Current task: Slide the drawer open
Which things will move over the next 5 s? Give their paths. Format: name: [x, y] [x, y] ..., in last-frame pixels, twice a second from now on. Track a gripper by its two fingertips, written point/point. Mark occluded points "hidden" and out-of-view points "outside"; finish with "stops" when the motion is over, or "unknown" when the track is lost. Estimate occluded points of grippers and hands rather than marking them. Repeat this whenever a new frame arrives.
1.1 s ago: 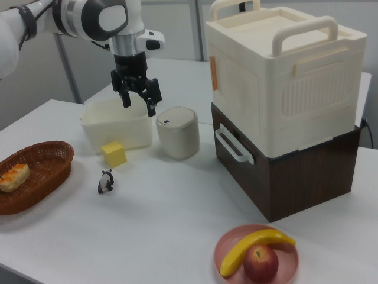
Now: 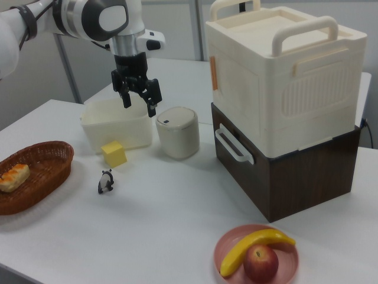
dark wooden drawer with white handle: [240, 146] [240, 146] [240, 146] [240, 146] [240, 146] [240, 146] [240, 146] [239, 146] [239, 147] [233, 151] [227, 155]
black robot gripper: [127, 106]/[152, 115] [127, 108]/[152, 117] [127, 110]/[151, 119] [126, 112]/[151, 121] [146, 114]/[170, 118] [166, 117]/[190, 114] [190, 133]/[212, 126] [204, 145]/[225, 135] [203, 150]/[223, 138] [189, 154]/[209, 143] [174, 158]/[194, 147]

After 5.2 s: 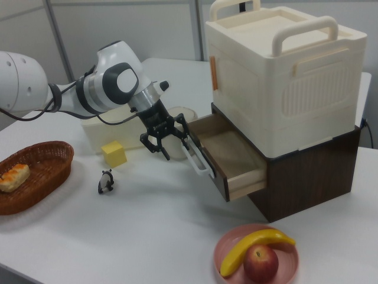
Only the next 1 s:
black robot gripper: [168, 159]/[188, 149] [161, 142]/[184, 132] [156, 129]/[181, 119]

